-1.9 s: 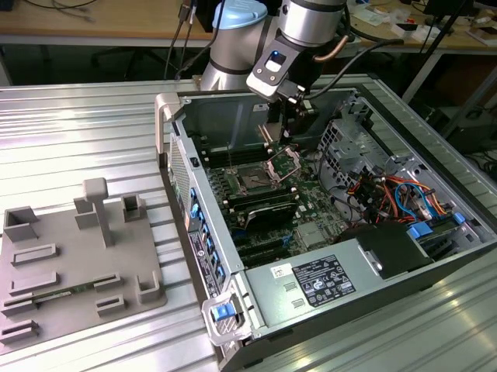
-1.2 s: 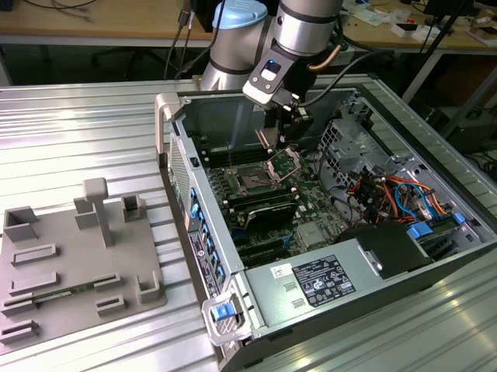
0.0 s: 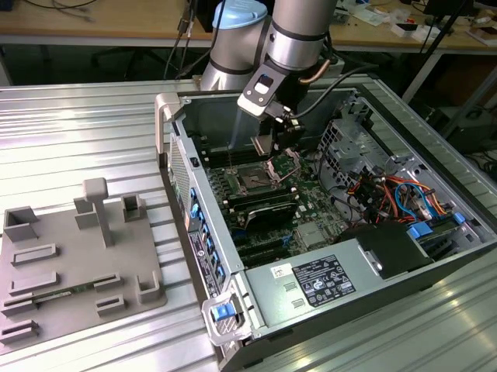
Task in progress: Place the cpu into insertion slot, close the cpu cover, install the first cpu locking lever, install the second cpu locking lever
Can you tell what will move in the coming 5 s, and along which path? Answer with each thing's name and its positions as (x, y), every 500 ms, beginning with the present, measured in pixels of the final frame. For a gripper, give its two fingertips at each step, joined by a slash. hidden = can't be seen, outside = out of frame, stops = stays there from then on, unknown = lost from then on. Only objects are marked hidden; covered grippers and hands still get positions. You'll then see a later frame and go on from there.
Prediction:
square silver CPU: (262, 145) (261, 148) (259, 151) (258, 155) (257, 159) (256, 161) (256, 163) (255, 164) stops
gripper: (276, 150)/(266, 133) (274, 153)/(264, 136) (272, 156)/(262, 139) (270, 160)/(261, 144) (268, 164)/(259, 148) (267, 167)/(258, 151) (266, 170)/(257, 154) stops

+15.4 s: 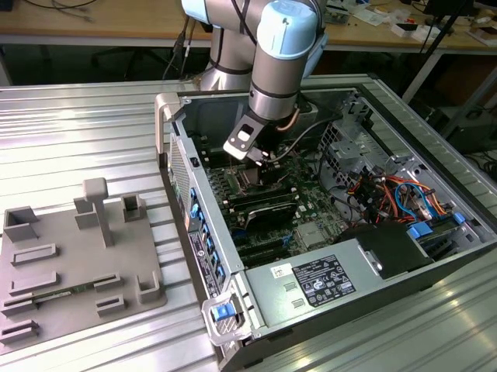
gripper: (263, 183)/(254, 165) (264, 182)/(254, 164) (264, 182)/(254, 164) (264, 180)/(254, 163) (265, 179)/(255, 162) (265, 179)/(255, 161) (263, 177)/(256, 164) (263, 177)/(256, 165) (262, 176)/(257, 166) stops

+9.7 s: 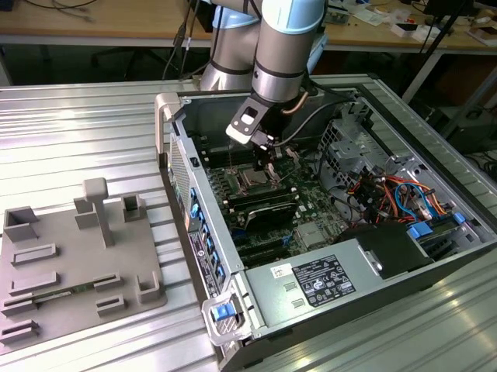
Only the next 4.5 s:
gripper: (261, 165)/(261, 165) (264, 165)/(264, 164) (265, 162)/(265, 162) (267, 155)/(267, 155) (269, 154)/(269, 153) (278, 152)/(278, 151) (279, 149)/(279, 149) (287, 147)/(287, 147) (298, 145)/(297, 145) (306, 143)/(306, 143)

